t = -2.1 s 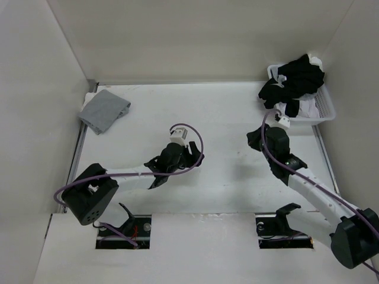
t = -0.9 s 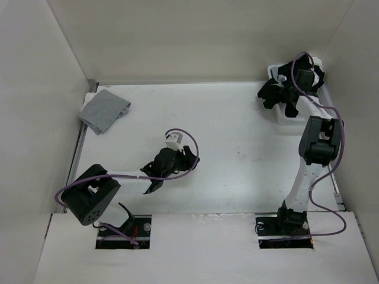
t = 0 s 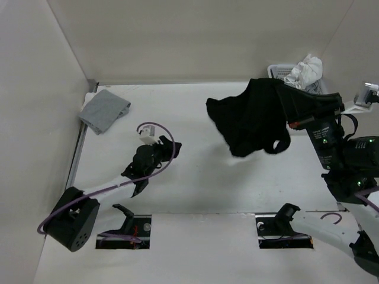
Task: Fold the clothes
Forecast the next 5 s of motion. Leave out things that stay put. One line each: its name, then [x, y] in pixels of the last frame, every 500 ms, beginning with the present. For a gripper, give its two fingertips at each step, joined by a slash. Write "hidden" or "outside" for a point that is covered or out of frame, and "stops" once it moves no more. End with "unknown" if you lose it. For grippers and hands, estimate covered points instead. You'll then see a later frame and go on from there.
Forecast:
black tank top: [250, 117] [204, 135] [204, 135] [205, 135] [205, 135] [199, 137] [200, 138] [209, 136] [218, 134] [208, 137] [191, 121]
robot's left gripper: [172, 145]/[181, 143] [149, 147]/[157, 142] [157, 158]/[164, 155] [193, 175]/[198, 176] [195, 177]/[201, 177] [188, 164]/[190, 164] [148, 146]/[149, 145] [146, 149]/[148, 148] [141, 144]/[142, 143] [83, 92]/[84, 91] [124, 73]/[125, 71]
robot's right gripper: [277, 80]/[277, 80] [216, 67]/[216, 67] [224, 98]/[226, 100] [228, 143]/[228, 143] [232, 153]/[234, 154] [224, 163]/[227, 165] [218, 172]/[222, 174] [217, 173]/[217, 173] [248, 154]/[248, 154] [343, 90]/[343, 90] [254, 65]/[254, 65]

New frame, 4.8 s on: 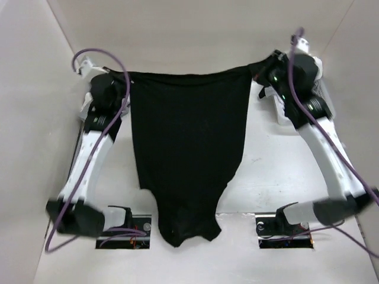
black tank top: [188, 142] [196, 79] [196, 102] [194, 152] [194, 144] [200, 123] [200, 123] [200, 123] [200, 123] [199, 126] [191, 146]
robot's left gripper: [126, 73]/[128, 72] [110, 39]/[111, 37] [127, 125]/[129, 124] [134, 165]/[135, 163] [150, 121]/[151, 119] [156, 93]/[162, 88] [144, 143]/[150, 137] [149, 140]/[153, 136] [151, 139]/[152, 137] [148, 137]/[149, 136] [109, 117]/[110, 116]
robot's right gripper: [251, 63]/[251, 63] [260, 18]/[260, 18] [244, 137]/[244, 137] [228, 201]/[228, 201] [245, 134]/[245, 134] [243, 100]/[246, 104] [236, 143]/[237, 144] [237, 153]/[241, 156] [239, 153]/[242, 156] [236, 148]/[236, 148] [261, 132]/[261, 132]

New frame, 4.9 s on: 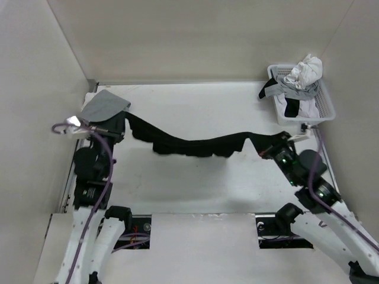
black tank top: [191, 145] [190, 156] [190, 145] [190, 148] [191, 152] [191, 152] [198, 151] [203, 150] [193, 152] stops
robot's left gripper: [122, 112]/[123, 111] [128, 125]/[129, 124] [136, 115]/[137, 114] [137, 135]/[138, 133] [133, 164]/[136, 160] [134, 162]/[137, 158] [160, 157]/[164, 154] [166, 151]/[170, 148] [153, 152]/[156, 149] [149, 156]/[153, 152] [143, 155]/[149, 150]
robot's right gripper: [249, 133]/[249, 133] [246, 128]/[246, 128] [236, 108]/[236, 108] [243, 140]/[243, 140] [241, 164]/[244, 166] [234, 151]/[235, 152] [249, 137]/[249, 137] [219, 130]/[219, 130] [173, 142]/[176, 143] [210, 140]/[210, 140] [250, 136]/[253, 138]

